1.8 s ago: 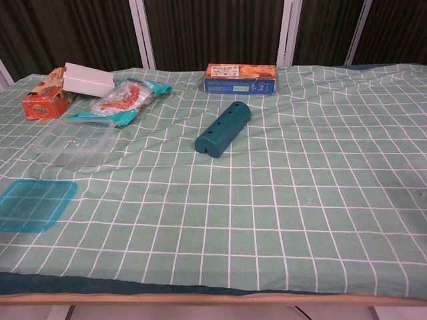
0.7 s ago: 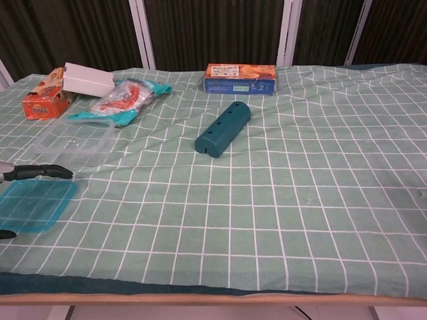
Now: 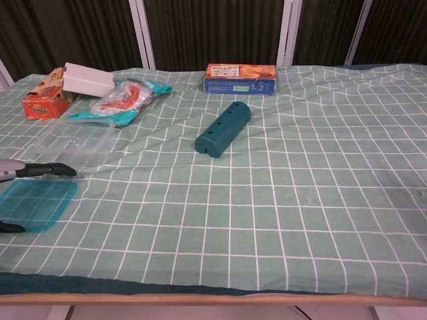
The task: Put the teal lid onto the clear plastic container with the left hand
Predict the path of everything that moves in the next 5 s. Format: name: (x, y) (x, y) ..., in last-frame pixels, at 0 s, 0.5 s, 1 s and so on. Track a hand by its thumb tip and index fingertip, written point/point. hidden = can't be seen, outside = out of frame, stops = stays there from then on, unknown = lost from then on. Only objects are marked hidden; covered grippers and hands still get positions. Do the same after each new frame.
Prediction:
teal plastic lid: (31, 205) (30, 204) (28, 203) (23, 192) (45, 152) (70, 121) (77, 119) (72, 127) (70, 132) (72, 133) (75, 133)
left robot hand: (25, 230)/(77, 174) (25, 230)/(74, 176) (24, 229)/(72, 173) (15, 219)/(66, 158) (43, 176)/(89, 121) (74, 142)/(114, 96) (84, 139)/(117, 99) (78, 145)/(111, 106) (75, 150)/(109, 111) (76, 151)/(112, 113) (80, 151)/(115, 112)

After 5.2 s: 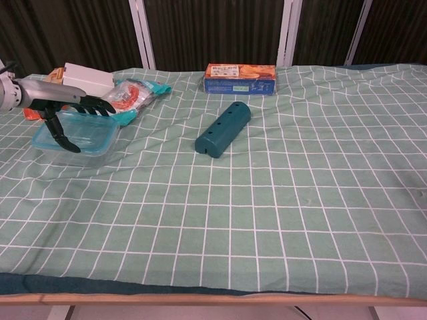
left robot hand: (81, 151)/(115, 112) (81, 153)/(117, 113) (81, 155)/(116, 116) (79, 156)/(113, 117) (77, 153)/(109, 117) (77, 153)/(108, 116) (78, 147)/(109, 109) (75, 143)/(111, 99) (55, 149)/(89, 104) (47, 155)/(81, 111) (50, 154)/(84, 109)

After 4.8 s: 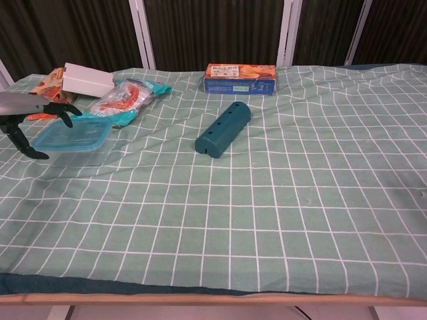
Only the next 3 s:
left robot hand: (49, 157)/(82, 114) (52, 148)/(86, 101) (41, 161)/(80, 112) (28, 175)/(70, 125) (24, 179)/(67, 129) (25, 181)/(67, 131) (25, 183)/(68, 133)

